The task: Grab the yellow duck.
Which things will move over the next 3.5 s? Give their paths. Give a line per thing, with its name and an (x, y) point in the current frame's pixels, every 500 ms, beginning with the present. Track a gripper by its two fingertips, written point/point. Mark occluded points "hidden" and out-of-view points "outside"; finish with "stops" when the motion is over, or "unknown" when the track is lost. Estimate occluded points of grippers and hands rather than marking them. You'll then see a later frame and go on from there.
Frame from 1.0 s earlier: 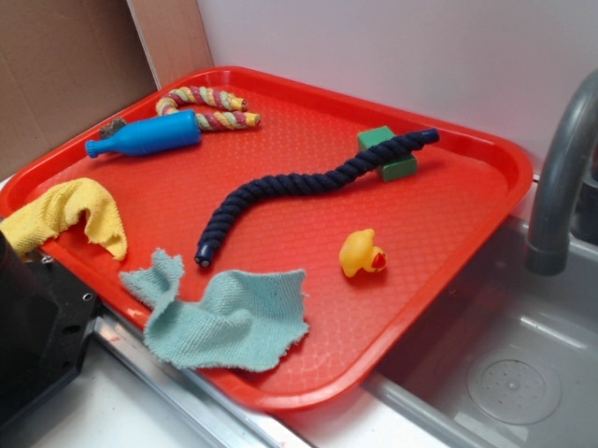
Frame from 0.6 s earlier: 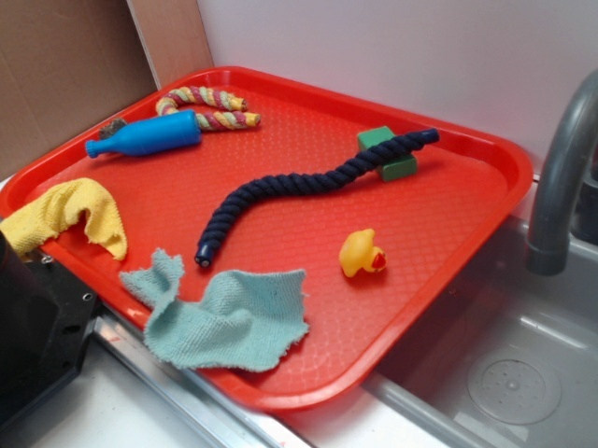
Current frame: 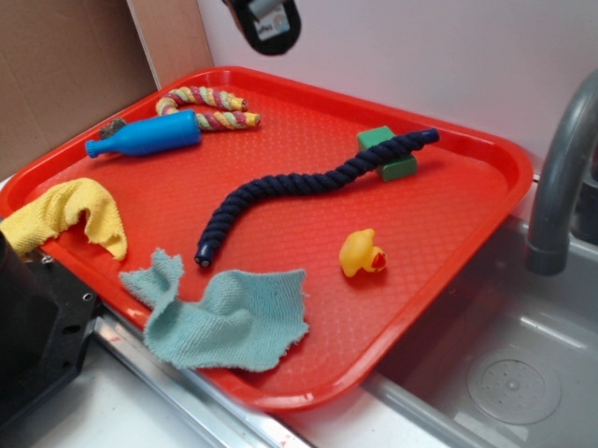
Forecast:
yellow rubber duck: (362, 253) (362, 253) (362, 253) (362, 253) hidden hidden hidden (234, 122)
robot's right gripper: (263, 15)/(288, 47) (270, 14)/(293, 46) (375, 145)/(365, 198) (425, 216)/(401, 268) (409, 250)/(383, 306) (379, 256)/(359, 311) (324, 238)/(317, 276) (232, 94)/(247, 128)

